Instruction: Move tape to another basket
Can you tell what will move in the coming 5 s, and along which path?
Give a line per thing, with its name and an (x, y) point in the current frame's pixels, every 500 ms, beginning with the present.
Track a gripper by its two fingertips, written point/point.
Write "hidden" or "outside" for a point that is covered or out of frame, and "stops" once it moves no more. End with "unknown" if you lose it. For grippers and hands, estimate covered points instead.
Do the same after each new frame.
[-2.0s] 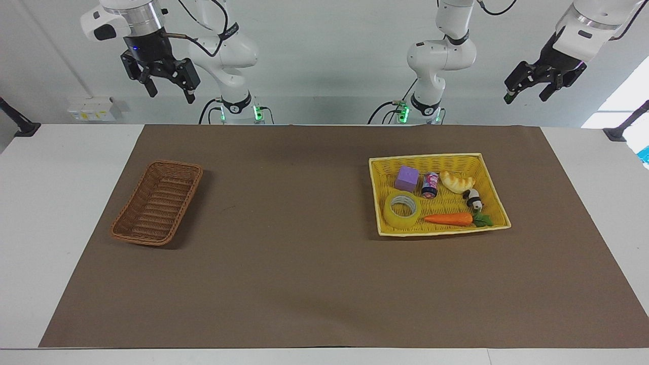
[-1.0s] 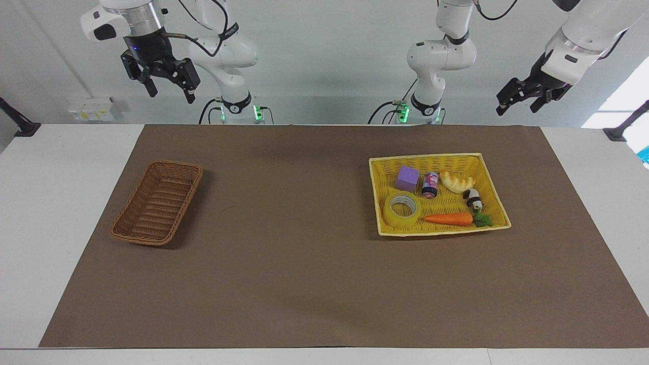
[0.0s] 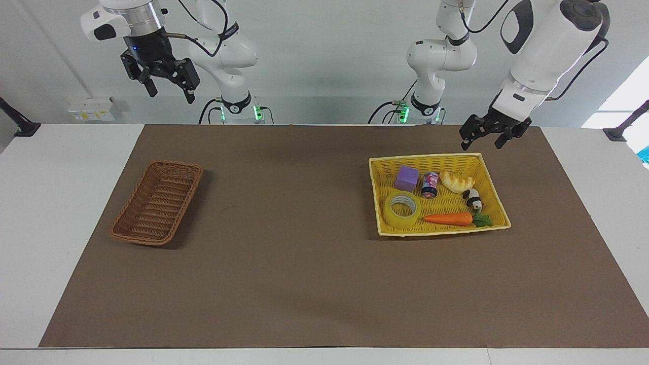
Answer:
yellow tape roll: (402, 210) (402, 210) (402, 210) (402, 210) (402, 210) (400, 208) (406, 198) (423, 187) (438, 181) stops
robot's left gripper: (466, 148)/(497, 146) (436, 170)/(465, 167) (419, 195)/(446, 191) (407, 206)/(432, 202) (408, 208)/(424, 205) (405, 210)/(413, 209) (413, 200)/(419, 199) (446, 185)/(452, 184) (449, 180)/(455, 179) stops

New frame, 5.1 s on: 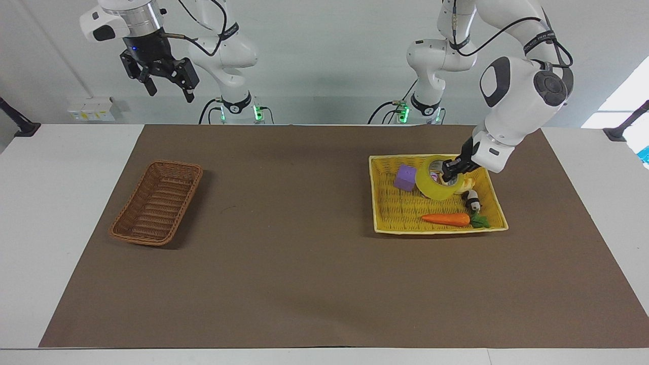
yellow tape roll: (438, 177) (405, 174) (352, 167) (324, 161) (317, 159) (301, 163) (245, 175) (185, 180) (162, 183) (161, 188) (162, 192)
robot's left gripper: (446, 180)/(452, 178) (416, 178)/(422, 177) (356, 173)/(362, 174) (329, 167)/(334, 168) (324, 164)/(329, 165) (317, 154)/(334, 158) (353, 153)/(372, 156) (424, 167)/(450, 169) (478, 155)/(511, 156) (492, 139)/(528, 140) (496, 140)/(532, 141)
robot's right gripper: (155, 93)/(190, 99) (195, 115)/(229, 114) (273, 142)/(305, 133) (292, 155)/(321, 144) (295, 163)/(315, 155) (297, 166)/(298, 166) (239, 182)/(239, 182) (172, 186)/(172, 186) (154, 189)/(154, 189) (156, 194)/(157, 193) (147, 200)/(162, 193)

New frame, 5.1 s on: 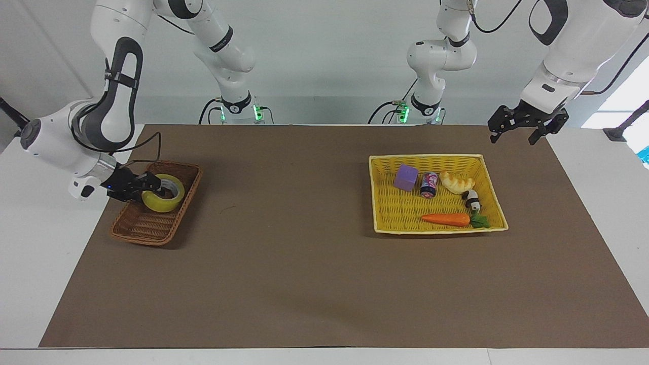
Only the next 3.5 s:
robot's right gripper: (145, 201)/(163, 194) (139, 207)/(169, 202) (153, 179)/(189, 182) (141, 111)/(177, 118) (149, 96)/(183, 104) (148, 95)/(184, 100) stops

